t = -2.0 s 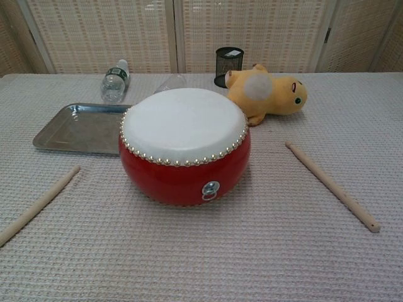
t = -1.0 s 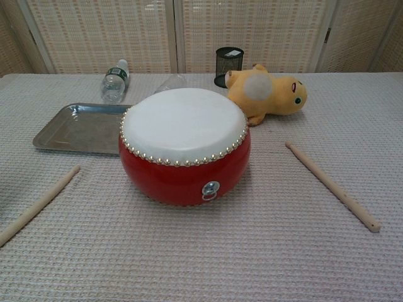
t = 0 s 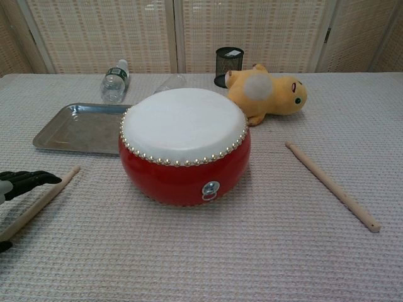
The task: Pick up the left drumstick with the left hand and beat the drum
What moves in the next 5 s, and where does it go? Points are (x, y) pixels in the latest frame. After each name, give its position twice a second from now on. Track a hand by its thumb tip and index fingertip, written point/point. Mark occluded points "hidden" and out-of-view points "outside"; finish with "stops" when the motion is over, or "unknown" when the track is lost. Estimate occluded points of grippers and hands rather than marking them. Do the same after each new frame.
wooden drumstick: (36, 208) (28, 203) (16, 195) (18, 195) (21, 196) (22, 197) (22, 196) (23, 199) (24, 208) stops
left robot hand: (11, 244)/(61, 181) (0, 238)/(33, 180) outside (0, 203)/(21, 173) (2, 197)/(33, 191) (7, 200)/(39, 189) (14, 206)/(39, 184) (18, 211)/(41, 186) (26, 216)/(49, 196) (40, 211)/(59, 192) (53, 210)/(66, 197)

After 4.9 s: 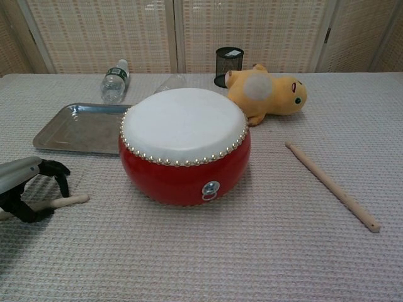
wooden drumstick: (24, 209) (21, 205) (16, 191) (5, 162) (3, 151) (1, 149) (0, 151) (1, 150) (12, 147) (6, 152) (2, 159)
left robot hand: (53, 211)/(66, 197) (52, 209)/(64, 197) (42, 191)/(51, 177) (19, 154)/(39, 134) (5, 145)/(28, 119) (0, 143)/(10, 111) (2, 142)/(10, 116) (5, 140)/(17, 121) (19, 151)/(27, 135) (23, 149)/(21, 136) (26, 148)/(18, 136)

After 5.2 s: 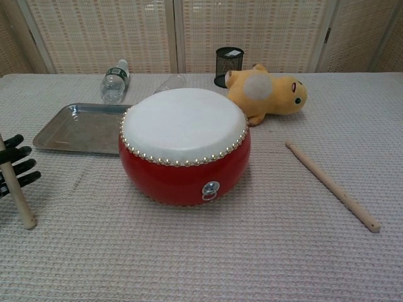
wooden drumstick: (4, 161) (13, 164) (10, 166) (5, 170) (0, 173) (1, 167) (1, 136) (20, 95) (87, 86) (120, 95) (123, 85)
left robot hand: (30, 150)/(21, 138) (33, 162)/(28, 148) (37, 180)/(30, 166) (37, 195)/(30, 179) (37, 209)/(29, 186) (33, 200)/(23, 185) (27, 178)/(15, 164) (40, 133)/(30, 113) (80, 104)/(77, 79) (102, 107)/(107, 84) (108, 105)/(110, 79)

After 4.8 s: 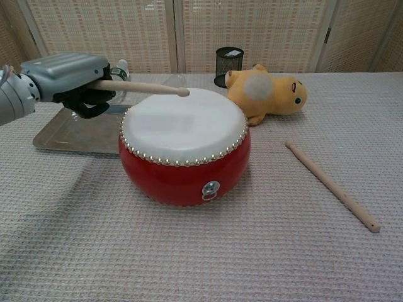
wooden drumstick: (123, 86) (123, 84) (122, 107) (121, 106) (119, 96) (118, 87) (117, 99) (118, 91) (113, 87) (88, 80) (95, 86)
left robot hand: (108, 105)/(110, 80) (108, 105)/(110, 79) (105, 120)/(110, 98) (104, 118)/(110, 97) (105, 114)/(108, 89) (104, 107)/(105, 81) (101, 114)/(104, 91) (105, 109)/(106, 83) (100, 104)/(101, 80) (76, 98)/(76, 75) (78, 102)/(81, 81)

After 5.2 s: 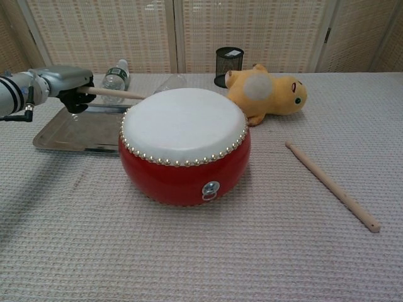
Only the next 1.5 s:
wooden drumstick: (107, 93) (111, 109) (117, 129) (117, 128)
left robot hand: (87, 106)/(93, 86) (92, 111)/(115, 90) (89, 119)/(111, 82) (80, 102)/(96, 62)

